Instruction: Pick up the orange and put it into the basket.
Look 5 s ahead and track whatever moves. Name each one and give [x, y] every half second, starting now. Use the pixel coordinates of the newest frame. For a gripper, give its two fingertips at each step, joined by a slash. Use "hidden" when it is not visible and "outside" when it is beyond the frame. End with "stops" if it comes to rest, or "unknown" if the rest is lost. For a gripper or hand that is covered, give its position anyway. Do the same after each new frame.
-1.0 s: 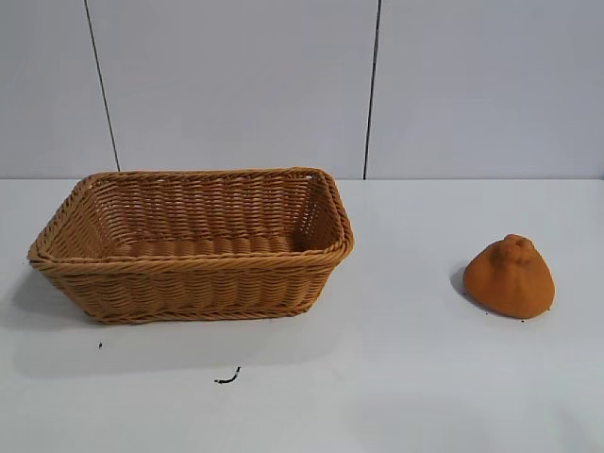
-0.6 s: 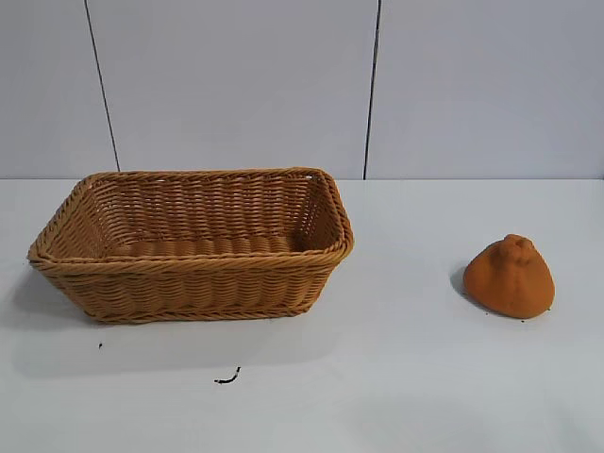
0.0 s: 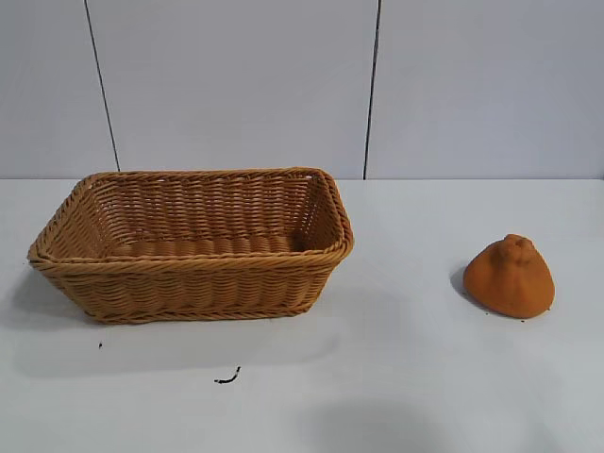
orange with knobby top: [509, 279] [509, 279] [509, 279] [509, 279] [510, 225] [512, 149] [461, 106] [345, 165] [228, 225] [233, 239] [238, 247]
black robot gripper: outside outside outside [477, 261]/[566, 275] [487, 223]/[555, 226] [505, 154]/[544, 142] [457, 113]/[489, 96] [342, 174]/[369, 158] [226, 235]/[248, 219] [234, 205]/[287, 193] [296, 144]/[381, 138]

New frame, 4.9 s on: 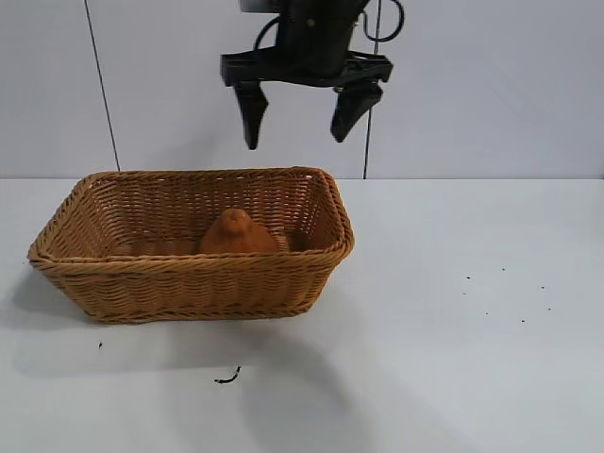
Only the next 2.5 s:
black robot gripper: [252, 149]/[338, 142] [419, 130]/[503, 128] [474, 128]/[561, 134] outside outside outside

